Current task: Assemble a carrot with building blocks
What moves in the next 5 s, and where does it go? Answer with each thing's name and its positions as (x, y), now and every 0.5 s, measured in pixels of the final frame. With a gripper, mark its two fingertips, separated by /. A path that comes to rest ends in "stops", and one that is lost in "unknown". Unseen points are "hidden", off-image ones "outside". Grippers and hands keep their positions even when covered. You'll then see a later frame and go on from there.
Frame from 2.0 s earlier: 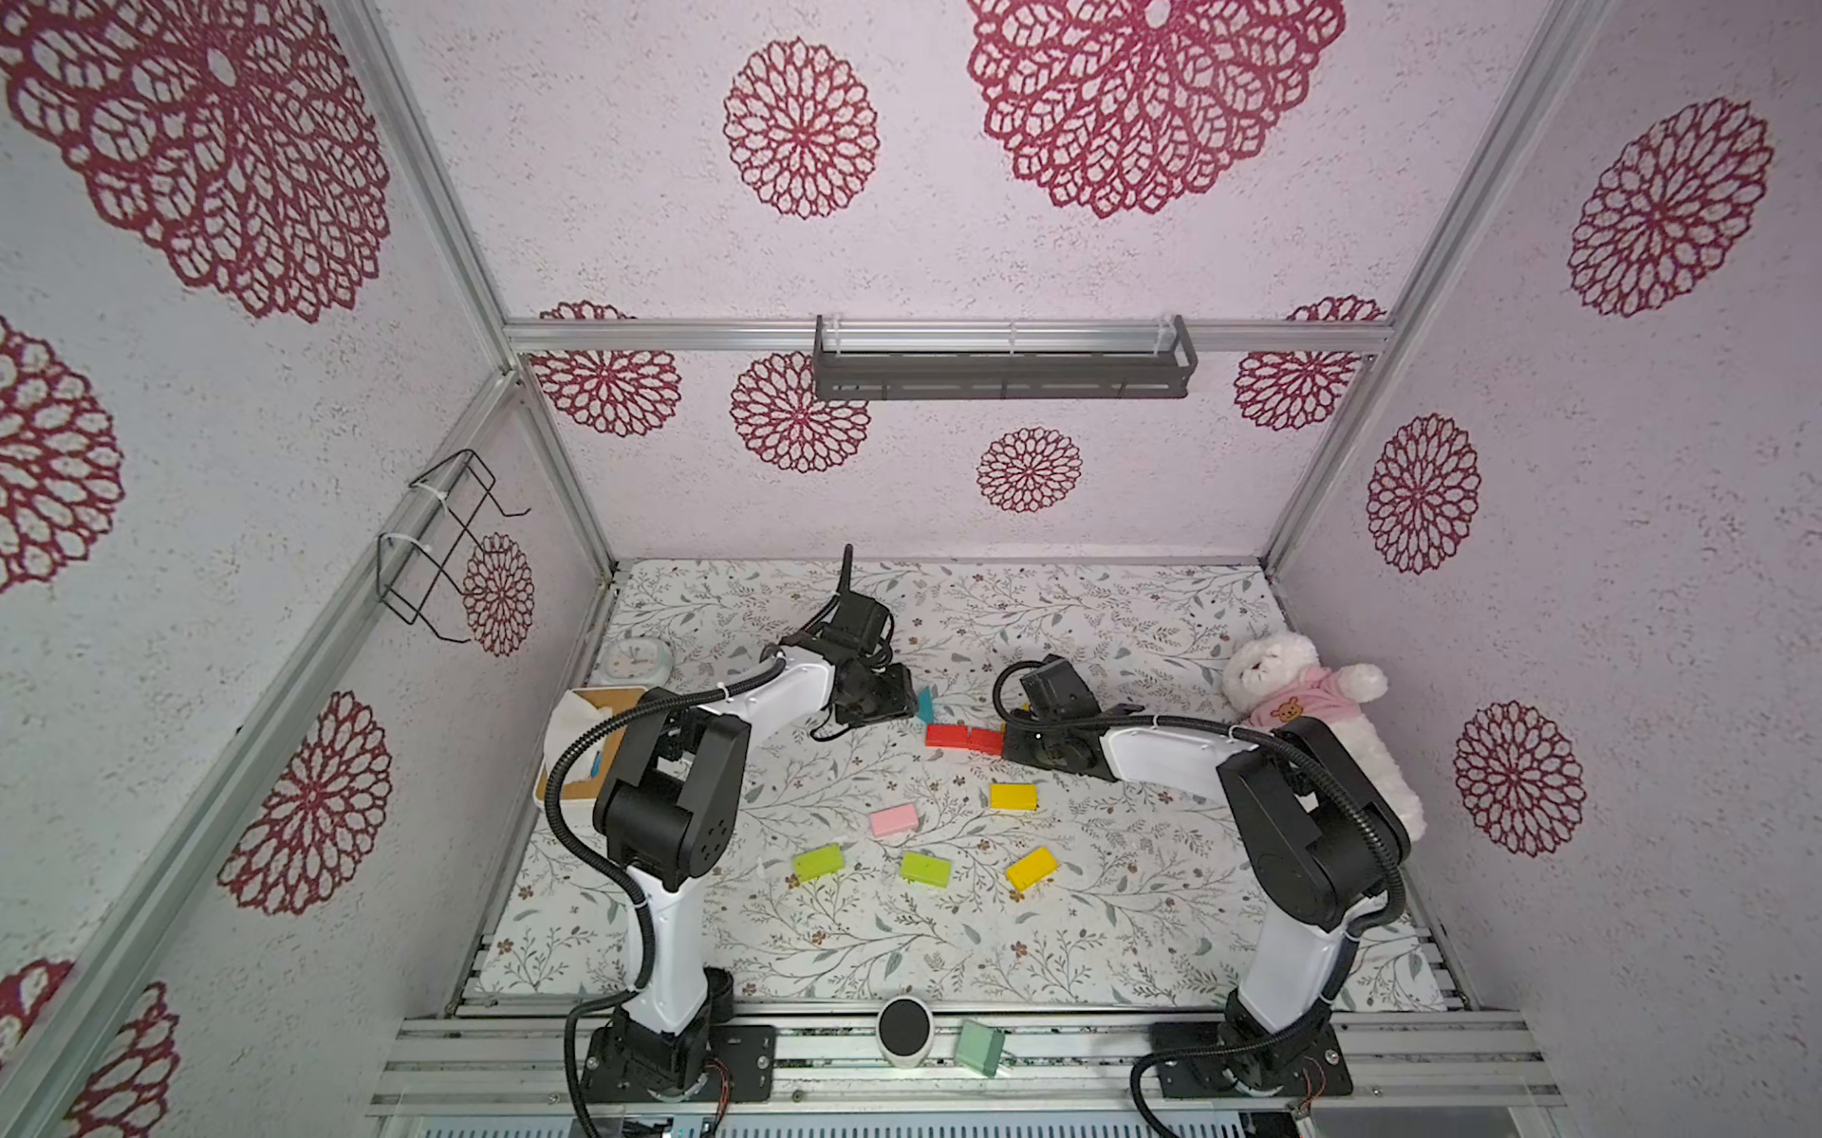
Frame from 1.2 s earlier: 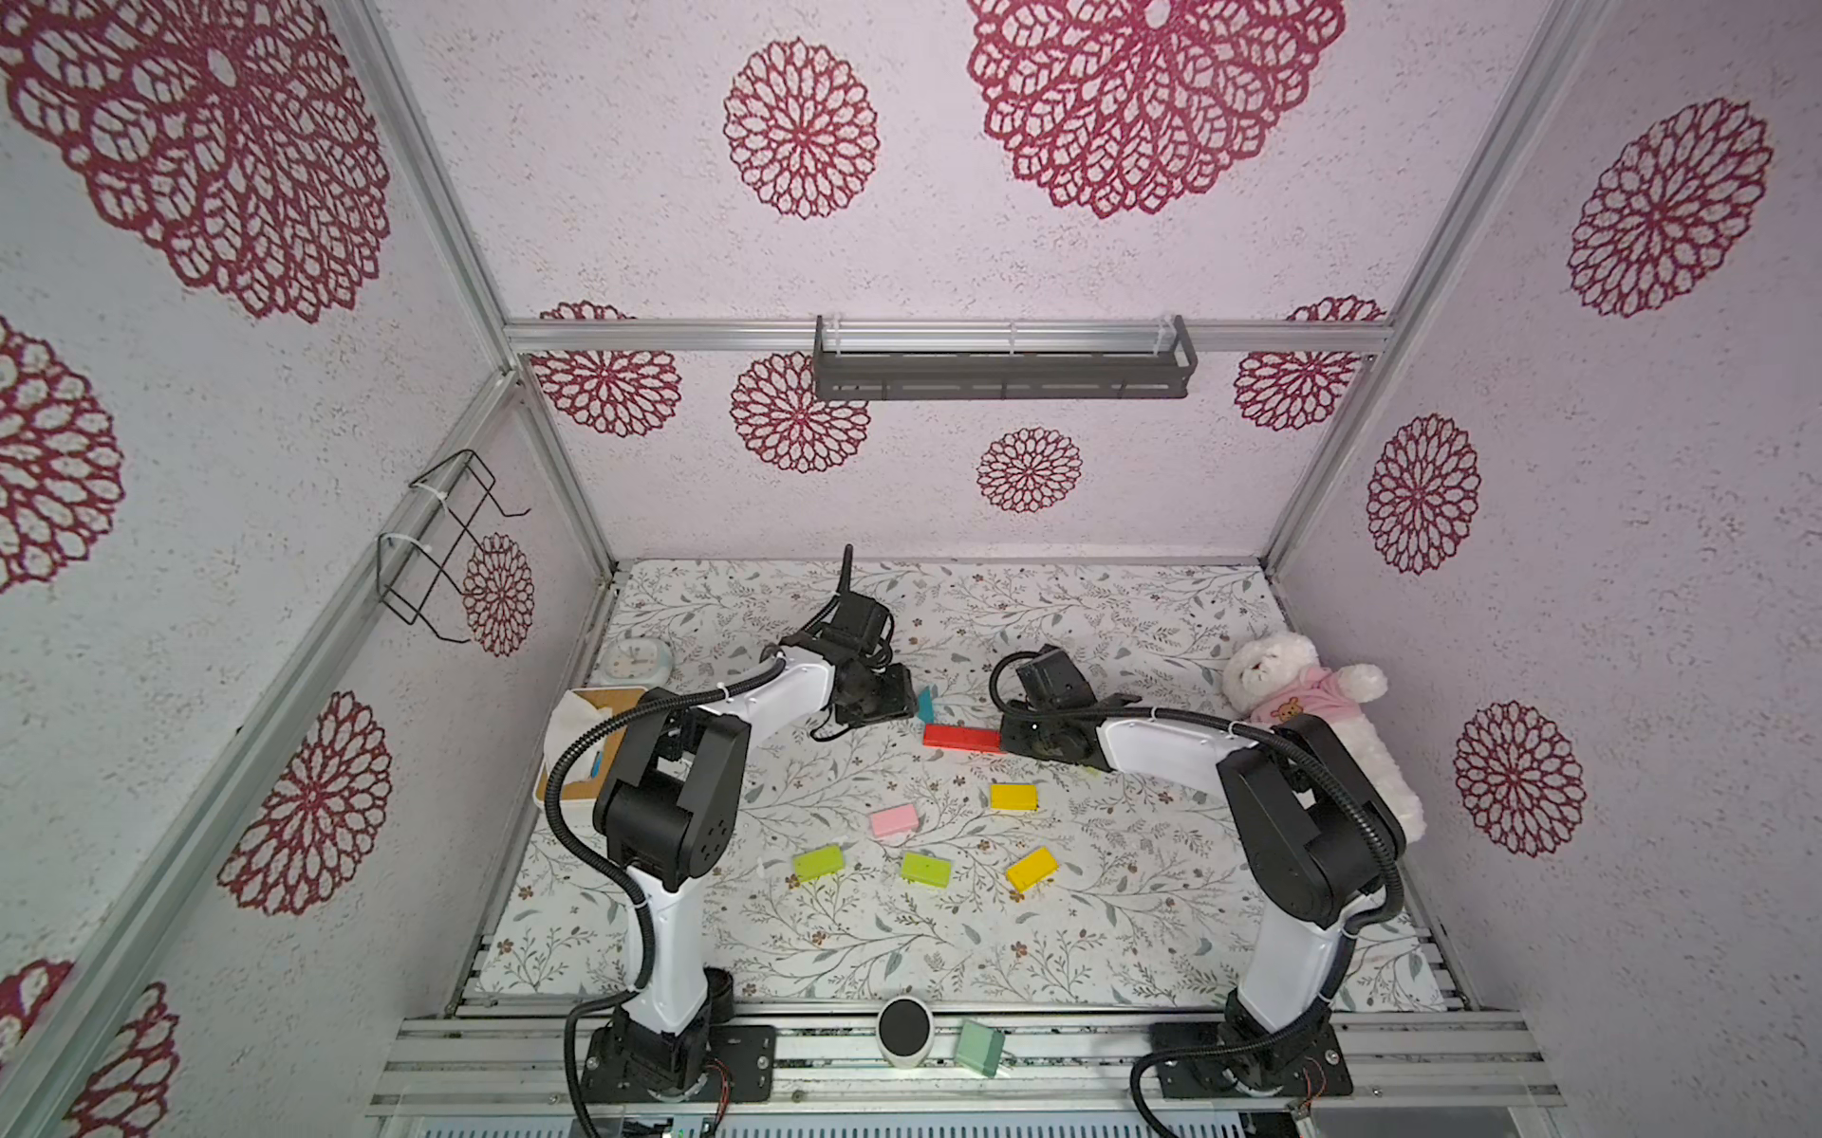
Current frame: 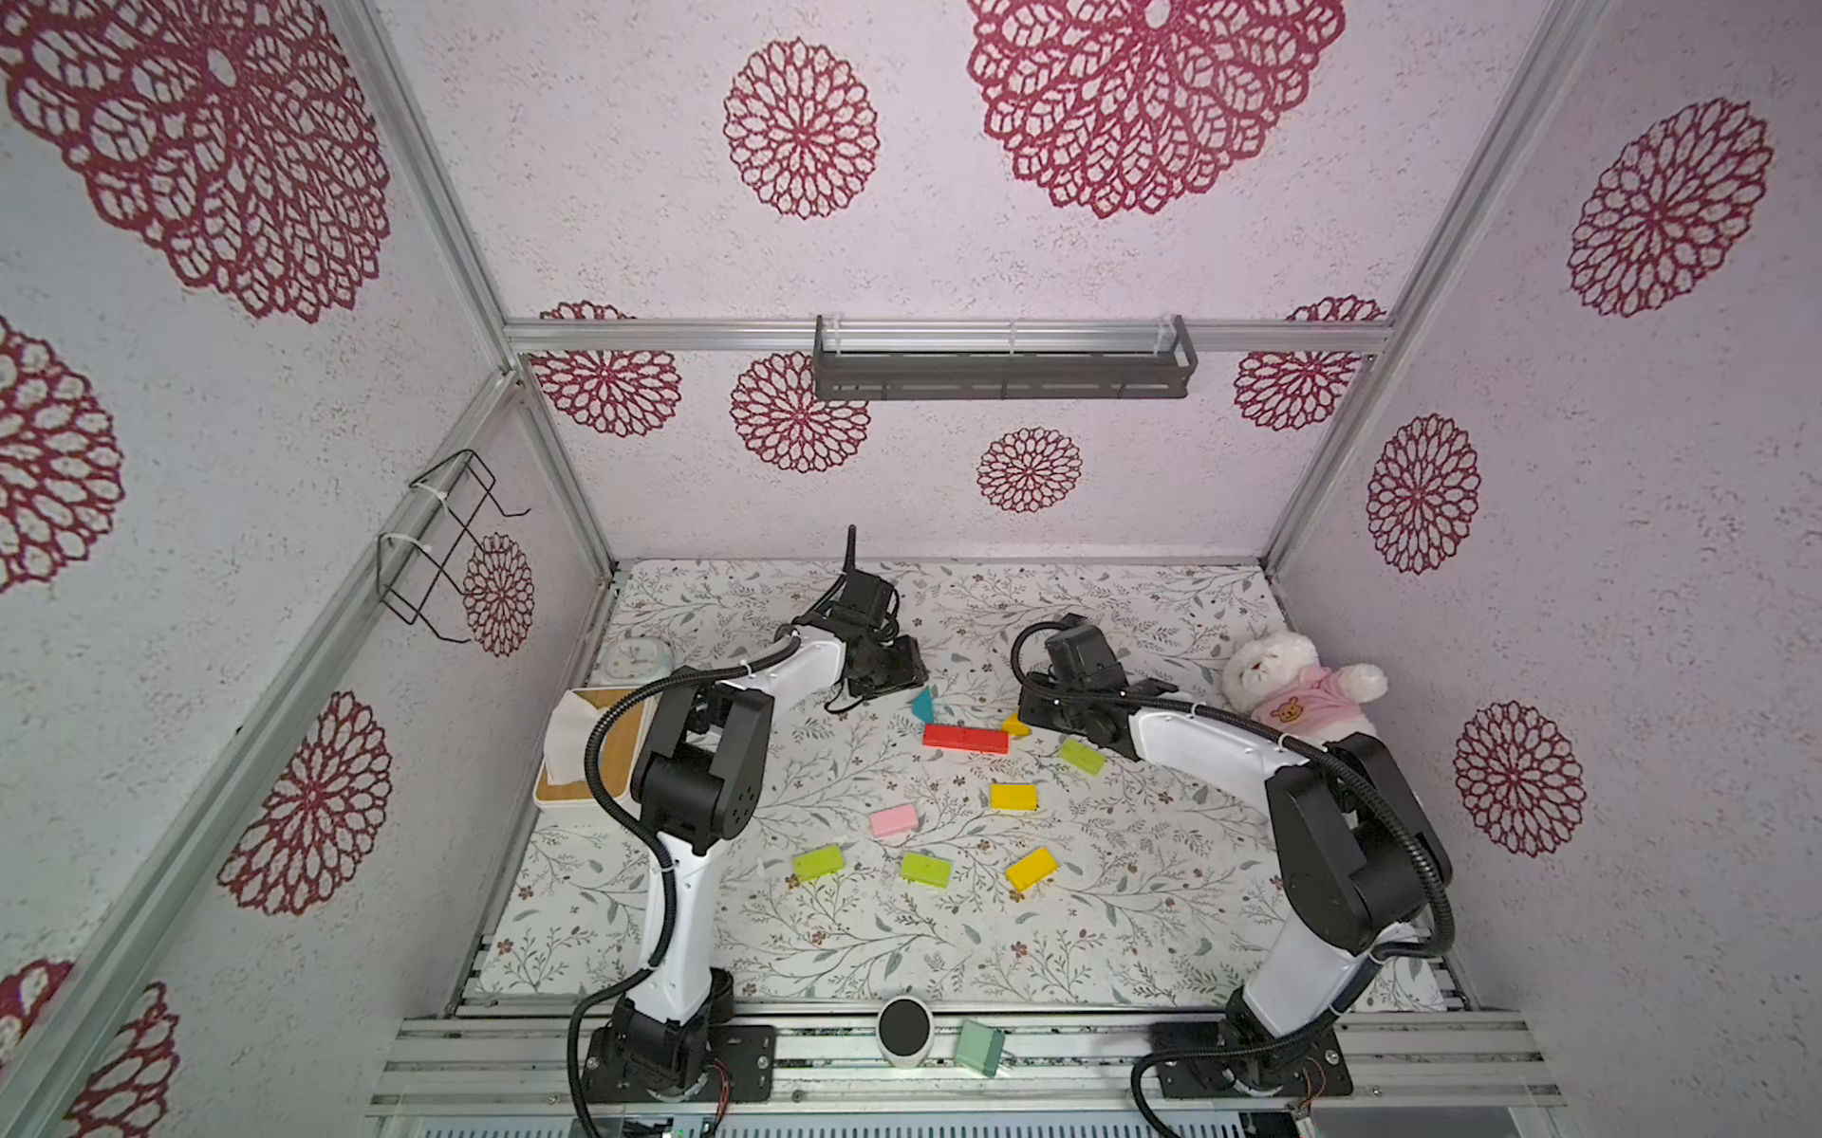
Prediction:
robot's left gripper: (897, 683)/(926, 675) (910, 676)/(936, 665) (911, 697)/(936, 685) (910, 704)/(935, 692) (910, 706)/(935, 693) (923, 707)/(949, 694) stops

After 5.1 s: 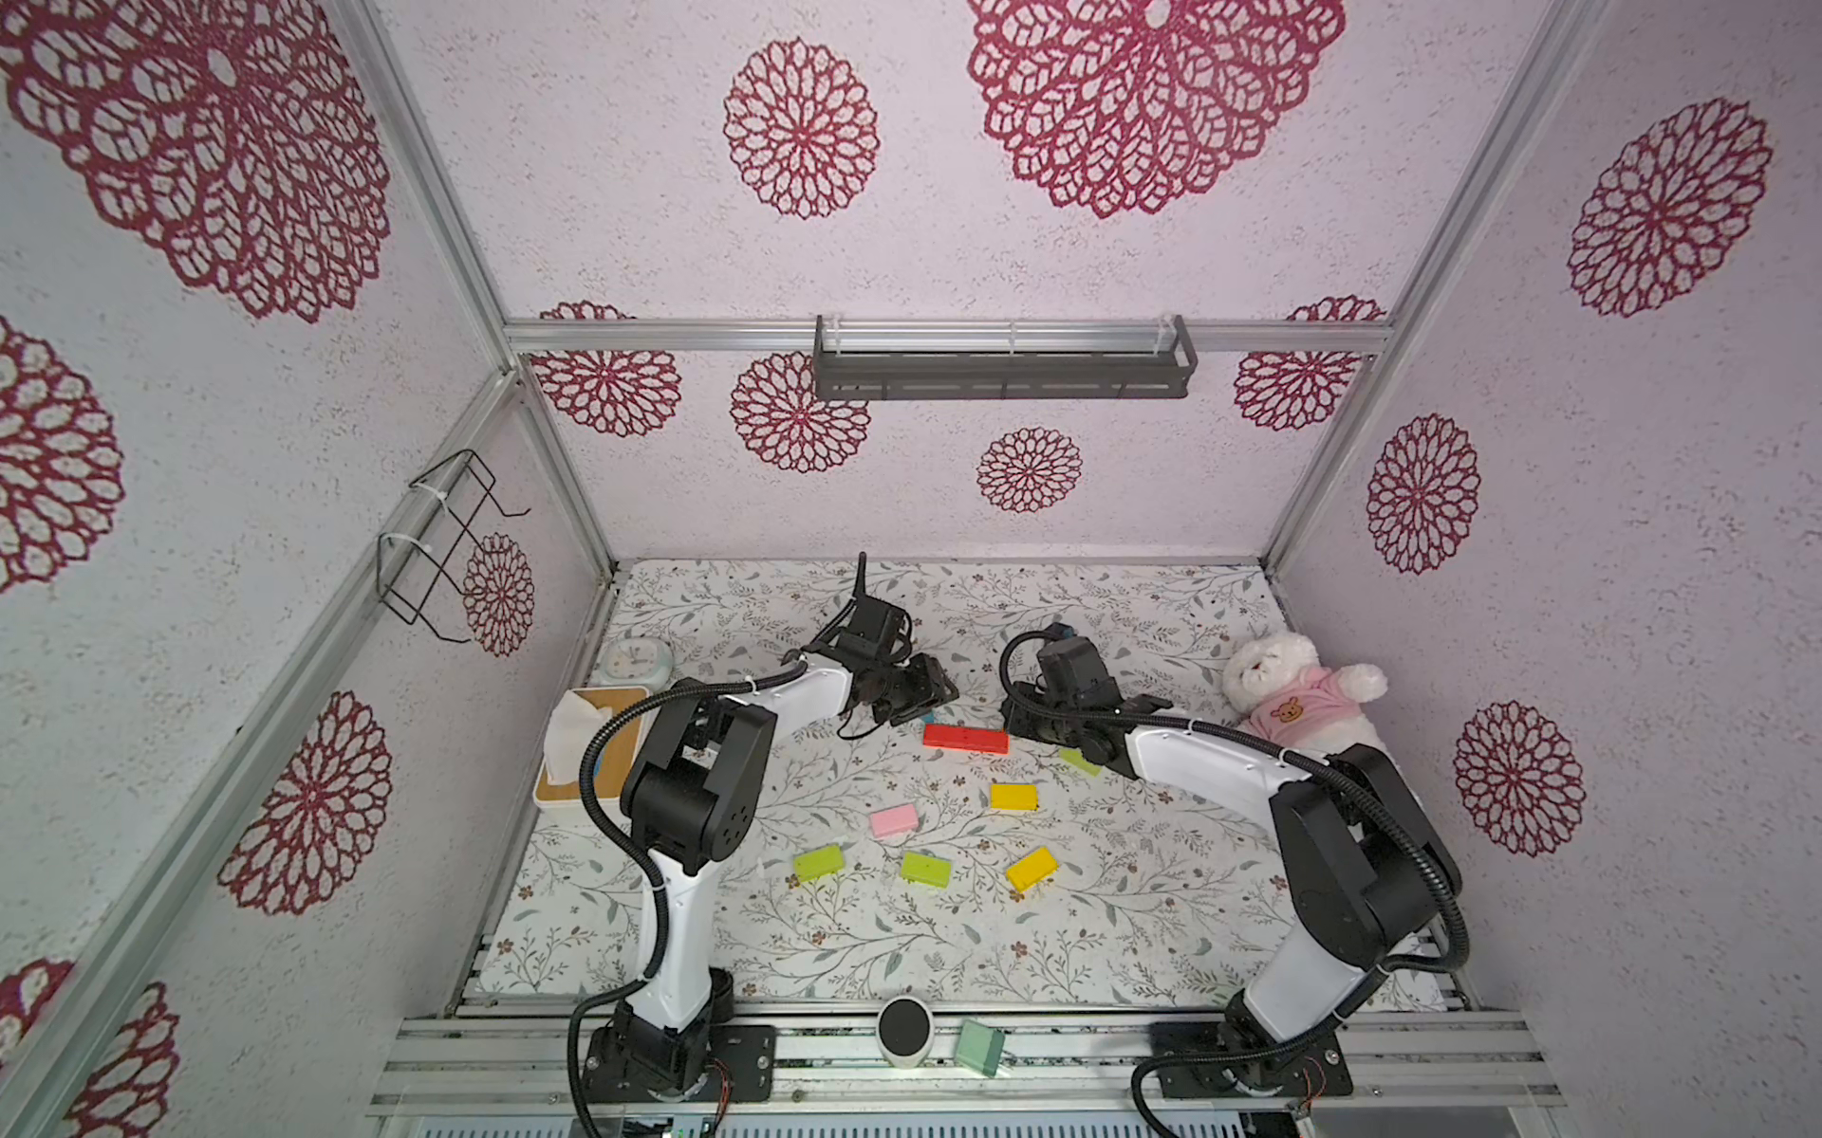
yellow rectangular block: (1014, 797) (1014, 797) (1014, 797) (1014, 797) (1014, 797) (1014, 797) hidden hidden hidden (988, 768) (985, 765)
robot's left gripper: (932, 707)/(958, 694) (927, 714)/(954, 702) (928, 709)/(955, 697) (930, 706)/(956, 694) (908, 671)/(936, 660) (872, 714)/(900, 701) stops
robot's right gripper: (1003, 707)/(1012, 709) (1005, 704)/(1014, 707) (1005, 704)/(1014, 707) (1008, 709)/(1017, 711) (1018, 753)/(1052, 757) (991, 805)/(1033, 800) (990, 797)/(1025, 793) (982, 784)/(1016, 780) (979, 778)/(1011, 772) stops

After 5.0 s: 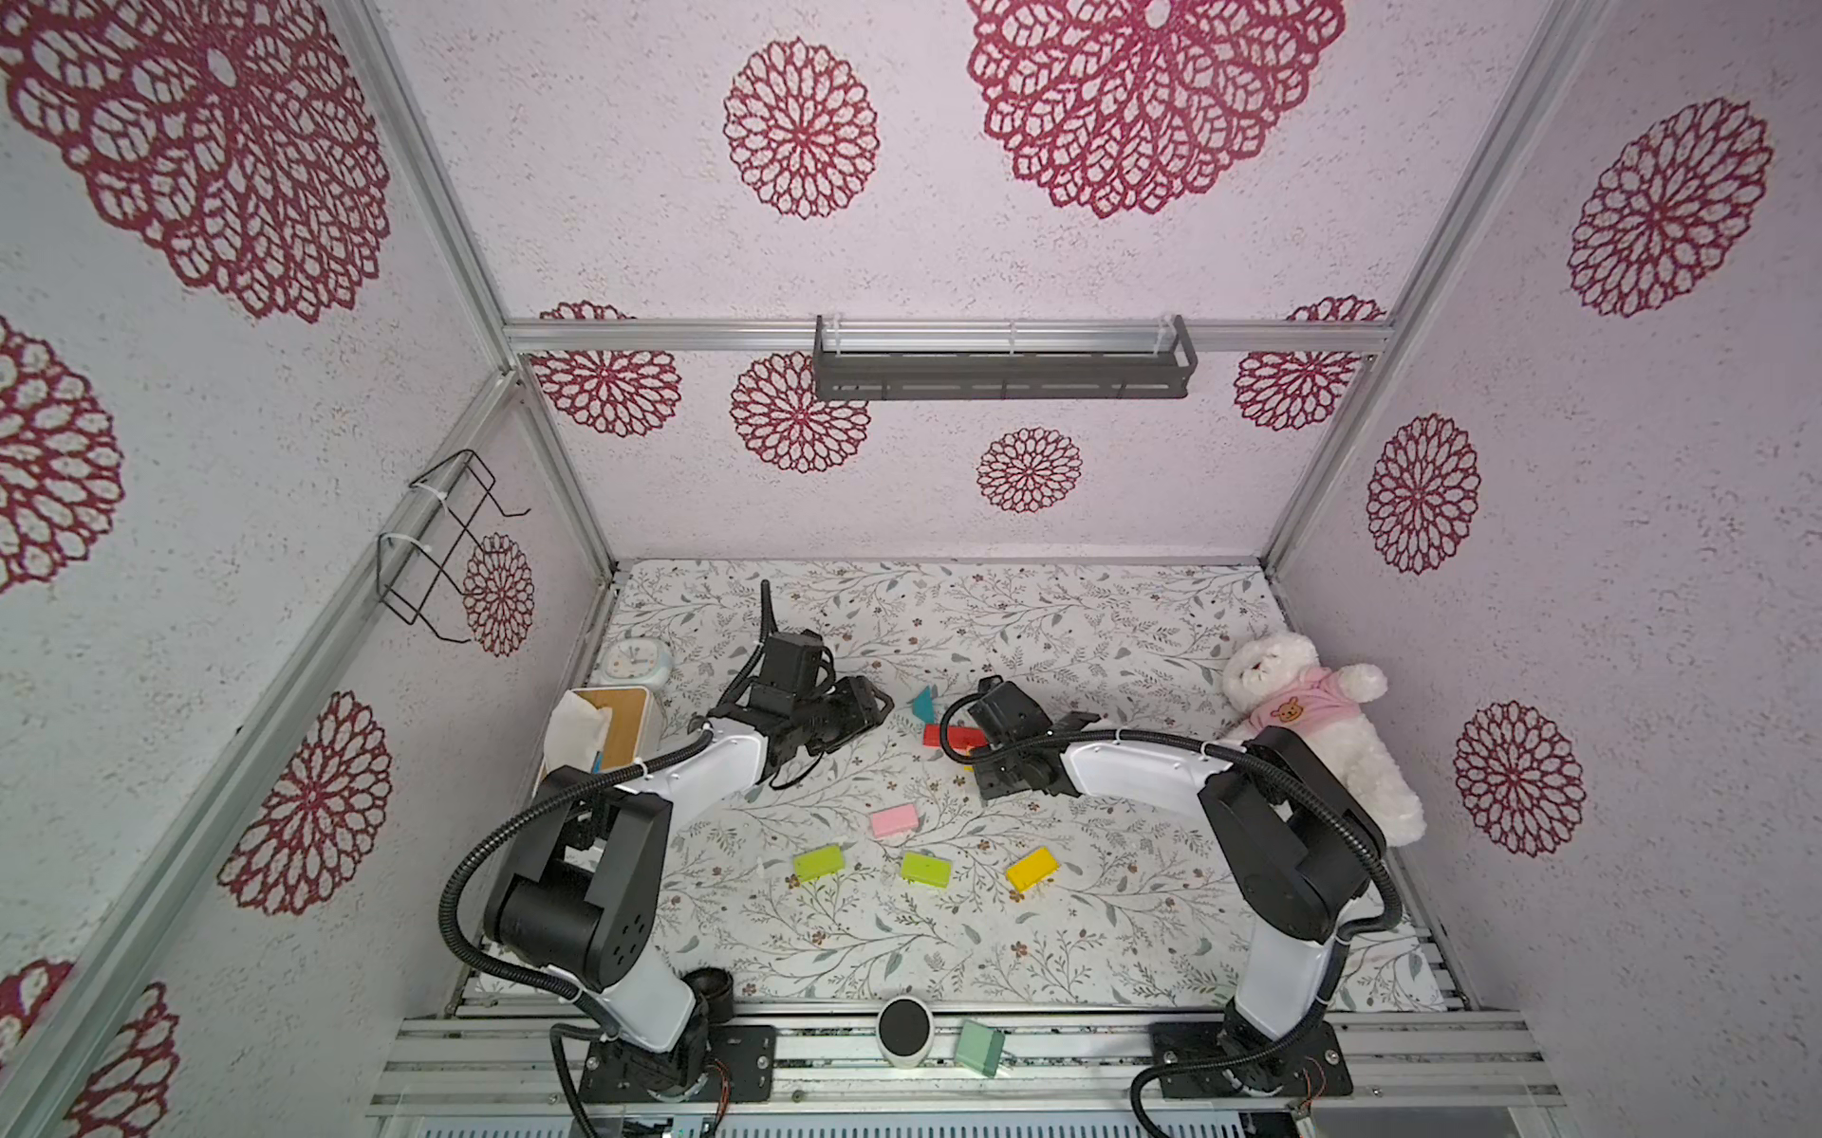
robot's left gripper: (865, 719)/(891, 703) (870, 718)/(896, 703) (872, 716)/(899, 700) (879, 727)/(907, 712) (886, 804)/(940, 790) (877, 830)/(931, 815) (872, 839)/(925, 822) (872, 839)/(917, 825) (875, 823)/(919, 815) (892, 791)/(935, 790) (905, 770)/(947, 771)
robot's right gripper: (982, 772)/(1014, 765) (990, 784)/(1023, 775) (998, 778)/(1031, 770) (1004, 772)/(1037, 765) (1018, 766)/(1055, 762) (1048, 757)/(1086, 758) stops

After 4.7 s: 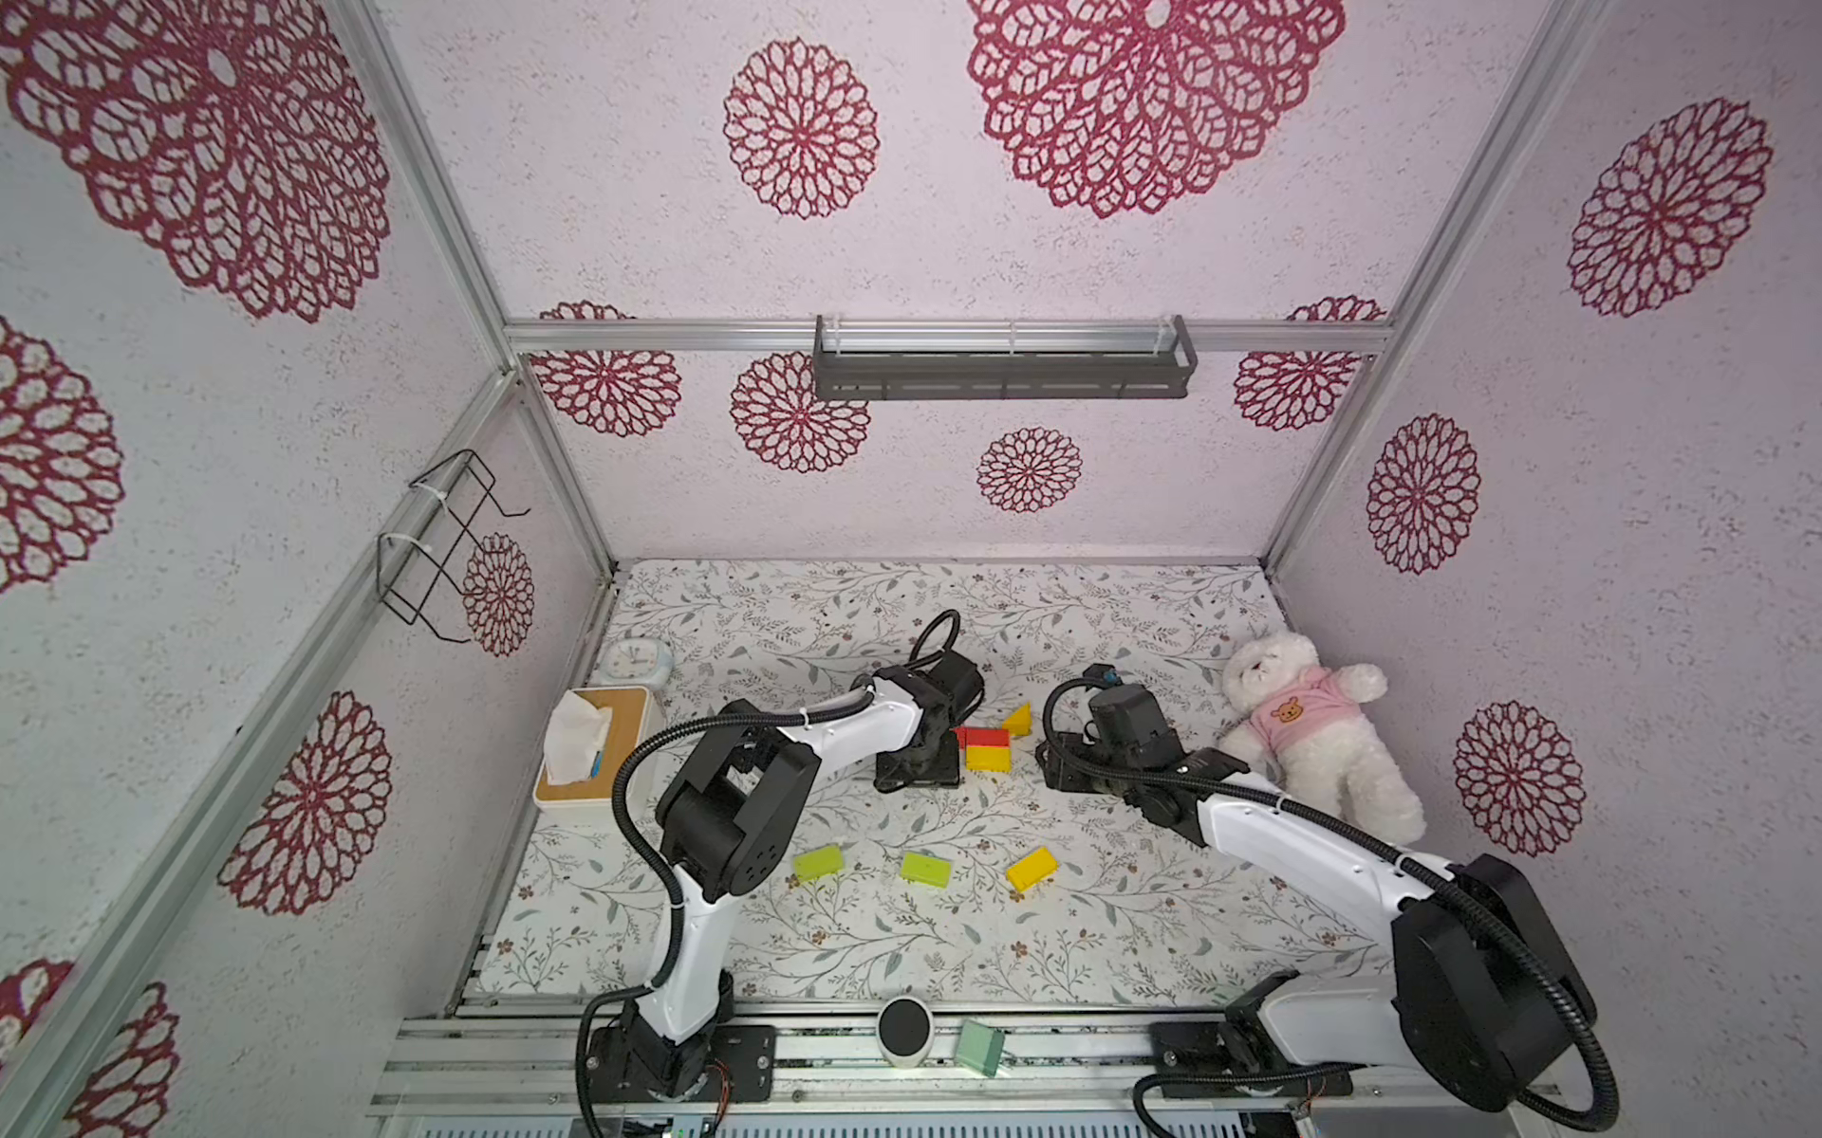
robot's left gripper: (897, 779)/(939, 779) (908, 768)/(951, 769) (915, 764)/(960, 765) (915, 761)/(963, 761) (883, 728)/(920, 718) (897, 751)/(907, 748) (908, 751)/(916, 748) (913, 753)/(922, 750) (914, 753)/(923, 750) (904, 751)/(913, 747) (871, 752)/(898, 742)
robot's right gripper: (1038, 754)/(1073, 757) (1038, 752)/(1074, 755) (1038, 752)/(1074, 755) (1039, 751)/(1074, 755) (1038, 759)/(1055, 761) (1030, 775)/(1038, 777) (1020, 768)/(1028, 769) (1012, 762)/(1020, 763) (1010, 763)/(1019, 764) (1014, 754)/(1031, 756) (1021, 827)/(1066, 823)

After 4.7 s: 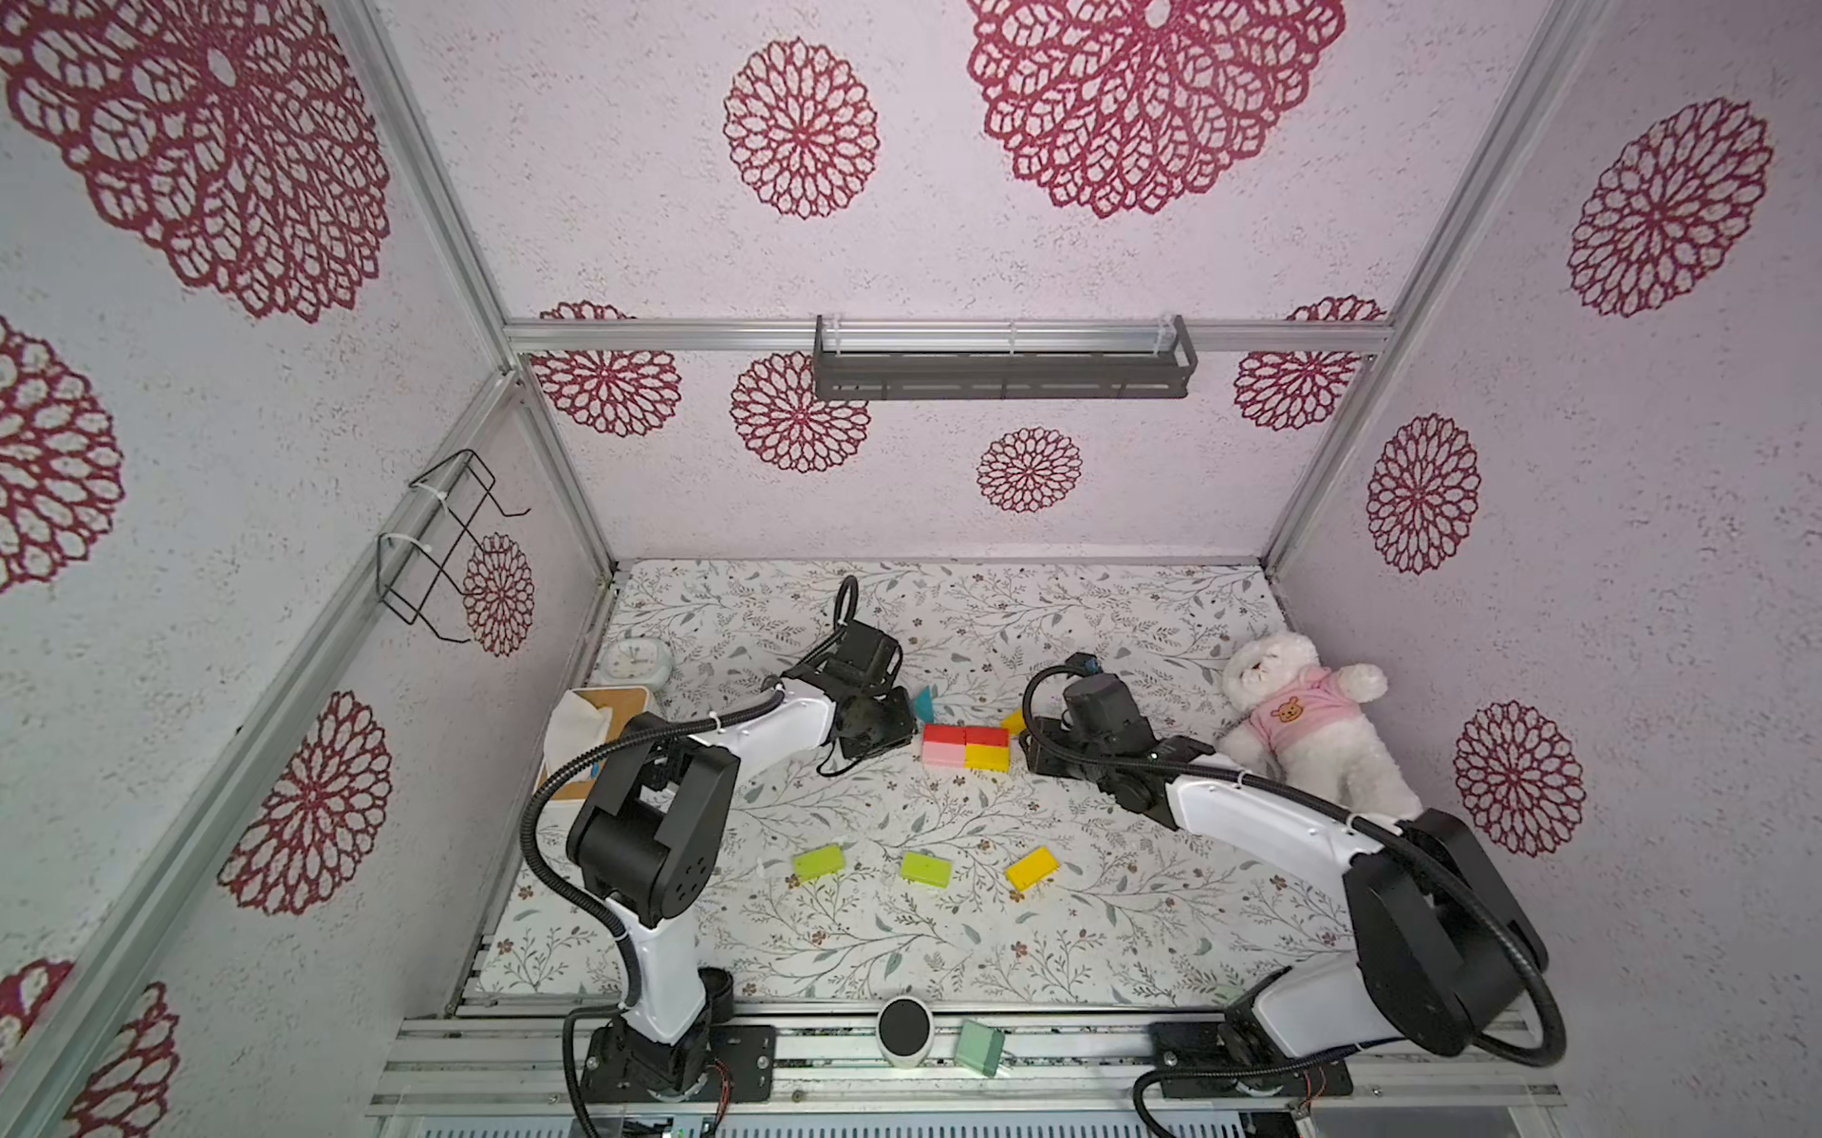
robot's left gripper: (900, 739)/(910, 734) (858, 752)/(891, 740) (849, 765)/(881, 752) (850, 764)/(882, 750) (847, 766)/(879, 753) (846, 767)/(879, 753) (846, 767)/(879, 753) (835, 765)/(867, 751) (823, 770)/(854, 755) stops
robot's right gripper: (1020, 741)/(1046, 744) (1020, 861)/(1070, 850) (1014, 884)/(1061, 863) (1008, 877)/(1046, 858) (994, 870)/(1037, 850) (1003, 876)/(1051, 854) (1003, 873)/(1043, 857) (948, 825)/(988, 813) (922, 801)/(963, 796) (924, 788)/(965, 789) (923, 783)/(967, 785)

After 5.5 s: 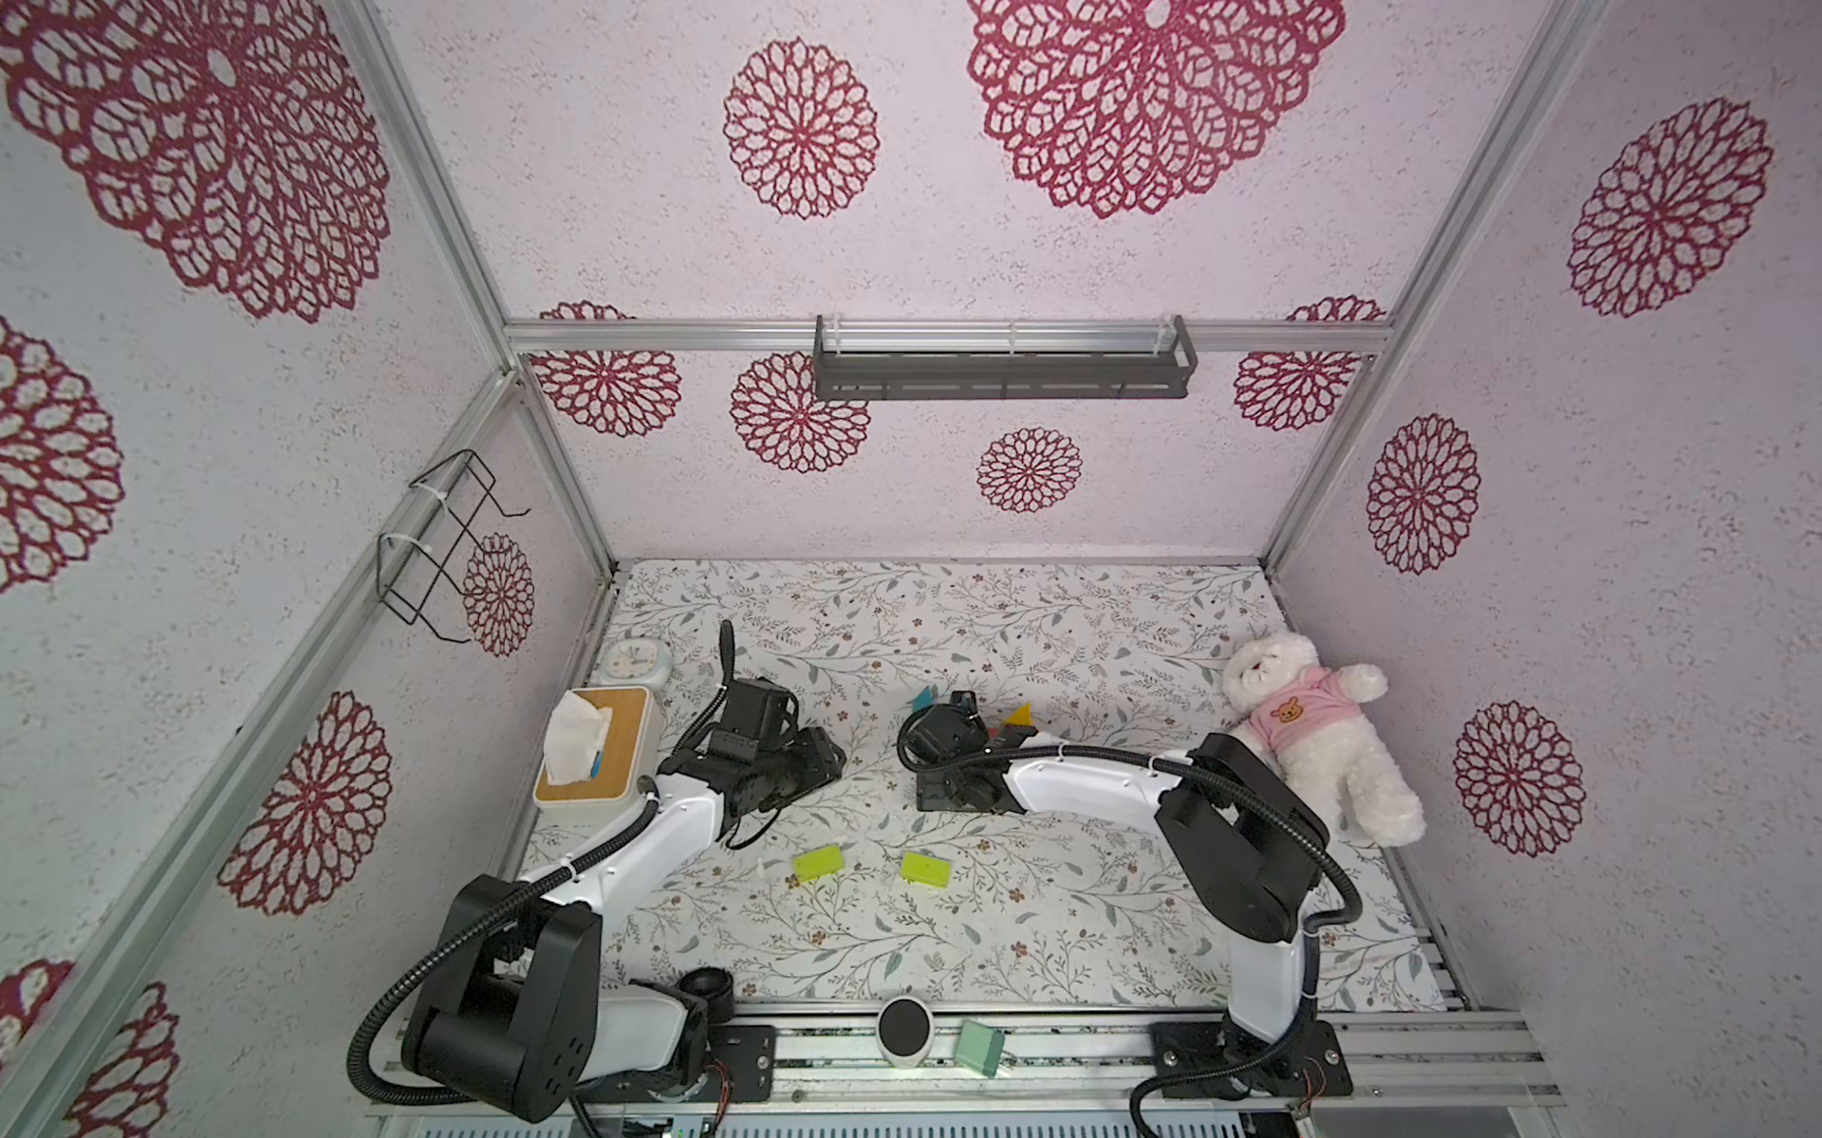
robot's left gripper: (813, 774)/(844, 758) (813, 774)/(843, 757) (811, 775)/(841, 758) (811, 774)/(842, 757) (811, 776)/(842, 759) (840, 797)/(871, 784) (853, 790)/(883, 777) (854, 789)/(885, 777) (870, 787)/(897, 777) (902, 790)/(914, 786) (912, 793)/(922, 790)
robot's right gripper: (929, 784)/(977, 787) (1014, 761)/(1065, 774) (1071, 757)/(1122, 776) (1058, 747)/(1108, 765) (1058, 747)/(1099, 761) (1014, 790)/(1056, 795) (983, 784)/(1024, 787) (973, 782)/(1018, 785) (980, 785)/(1023, 788) (1033, 786)/(1041, 788) (1019, 788)/(1026, 790)

